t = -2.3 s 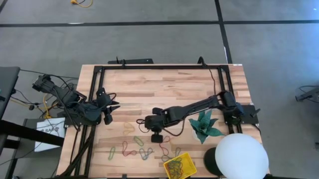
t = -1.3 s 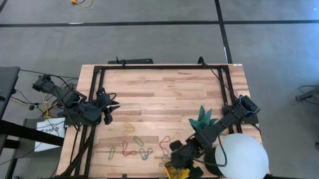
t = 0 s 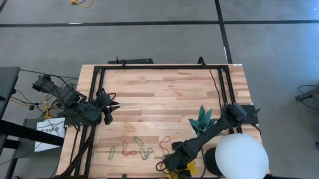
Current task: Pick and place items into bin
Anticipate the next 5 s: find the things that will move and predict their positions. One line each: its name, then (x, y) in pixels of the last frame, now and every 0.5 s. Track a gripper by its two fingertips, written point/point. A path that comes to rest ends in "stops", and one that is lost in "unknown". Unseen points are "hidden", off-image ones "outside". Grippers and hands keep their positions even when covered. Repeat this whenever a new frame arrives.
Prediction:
robot's right gripper: (179, 166)/(178, 163) (180, 166)/(179, 163) (174, 149)/(174, 146) (172, 139)/(172, 137) (171, 141)/(170, 136) (173, 142)/(173, 137) (172, 141)/(172, 137) (172, 141)/(172, 138) (172, 140)/(172, 140) (173, 144)/(173, 144) (178, 159)/(178, 159)

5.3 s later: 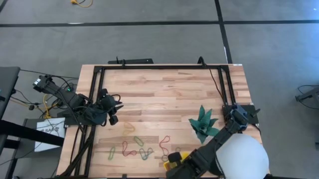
yellow rubber band: (129, 129) (129, 129) (129, 129) (129, 129) (129, 129) (129, 129) (129, 129) (129, 129) hidden hidden (151, 154)
robot's left gripper: (122, 103)/(123, 105) (123, 103)/(124, 105) (123, 103)/(124, 105) (123, 103)/(124, 105) (123, 103)/(124, 105) (123, 111)/(124, 113) (128, 117)/(129, 119) (132, 127)/(133, 129) (133, 128)/(134, 130) (134, 129)/(134, 129) (150, 146)/(150, 146)
robot's right gripper: (176, 178)/(176, 178) (174, 168)/(174, 168) (179, 161)/(179, 161) (180, 161)/(181, 158) (182, 164)/(183, 159) (175, 146)/(176, 141) (176, 138)/(176, 131) (172, 128)/(171, 122) (165, 122)/(166, 117) (162, 117)/(162, 111) (162, 118)/(163, 113)

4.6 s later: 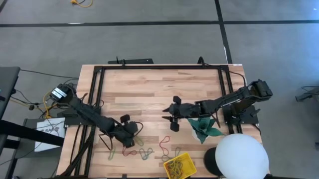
yellow rubber band: hidden (151, 154) (169, 161) (178, 167) (178, 170) stops
robot's left gripper: (136, 131)/(136, 131) (152, 150)/(152, 150) (168, 160)/(168, 160) (179, 165)/(179, 165) (178, 165)/(178, 166) (176, 162)/(175, 165) (167, 149)/(167, 152) (150, 133)/(149, 136) (133, 131)/(133, 134) (136, 140)/(136, 142) (138, 137)/(138, 139)
robot's right gripper: (162, 117)/(162, 111) (162, 118)/(162, 113) (163, 118)/(164, 113) (166, 121)/(167, 115) stops

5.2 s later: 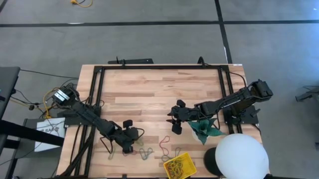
green rubber band: (139, 141) (140, 143) (141, 145) (147, 149) (159, 157) (172, 162) (176, 167) (174, 168) stops
robot's left gripper: (137, 136)/(137, 139) (136, 135)/(137, 138) (138, 138)/(138, 138) (151, 150)/(151, 150) (158, 150)/(158, 150) (170, 160)/(170, 160) (174, 161)/(174, 161) (175, 160)/(174, 162) (173, 153)/(172, 156) (145, 118)/(144, 122) (121, 102)/(122, 106)
robot's right gripper: (166, 120)/(167, 115) (166, 120)/(167, 115) (166, 120)/(167, 115) (166, 120)/(167, 115) (166, 120)/(167, 115) (166, 120)/(167, 115) (166, 120)/(167, 115) (166, 120)/(167, 115) (166, 120)/(167, 116) (162, 119)/(163, 114) (161, 115)/(162, 111)

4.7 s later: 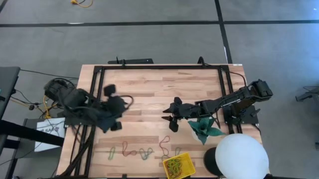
robot's left gripper: (128, 105)/(129, 108) (121, 106)/(122, 109) (119, 107)/(120, 110) (118, 104)/(119, 107) (118, 105)/(119, 108) (118, 106)/(119, 109) (118, 106)/(119, 109) (118, 107)/(119, 109) (118, 107)/(119, 110) stops
robot's right gripper: (161, 117)/(163, 113) (161, 116)/(162, 111) (165, 121)/(166, 117) (161, 147)/(160, 140) (163, 147)/(163, 141) (164, 141)/(164, 136) (165, 143)/(165, 143) (167, 146)/(167, 146) (180, 164)/(180, 164) (181, 163)/(181, 162) (182, 166)/(182, 162)

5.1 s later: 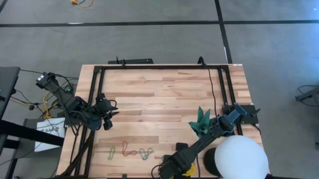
robot's right gripper: (182, 167)/(182, 163) (172, 164)/(172, 160) (162, 158)/(161, 154) (161, 159)/(161, 155) (163, 158)/(162, 155) (165, 159)/(165, 156) (164, 158)/(163, 155) (163, 154)/(162, 151) (162, 153)/(162, 152) (160, 152)/(160, 152) (173, 151)/(173, 151)

